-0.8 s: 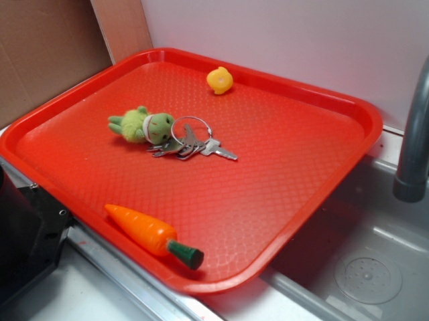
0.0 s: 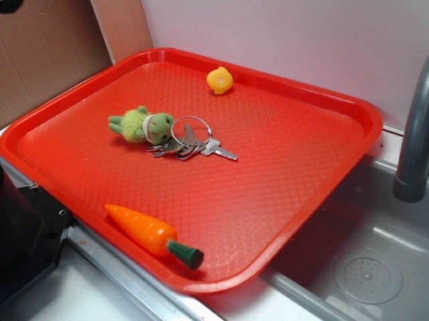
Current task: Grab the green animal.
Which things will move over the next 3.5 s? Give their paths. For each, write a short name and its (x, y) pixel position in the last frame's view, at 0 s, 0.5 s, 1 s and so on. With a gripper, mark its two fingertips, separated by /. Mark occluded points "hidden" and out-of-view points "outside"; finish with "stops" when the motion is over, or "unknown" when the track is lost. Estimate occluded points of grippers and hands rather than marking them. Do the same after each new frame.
green plush animal: (141, 126) (141, 126) (141, 126) (141, 126) (139, 128) (135, 126) (121, 103) (99, 59)
robot's right gripper: outside/(17, 6) (53, 18)/(60, 39) (110, 51)/(113, 78) (137, 89)/(137, 119) (145, 114)/(143, 147) (145, 129)/(144, 150) (125, 105)/(131, 120) (91, 56)/(107, 62)

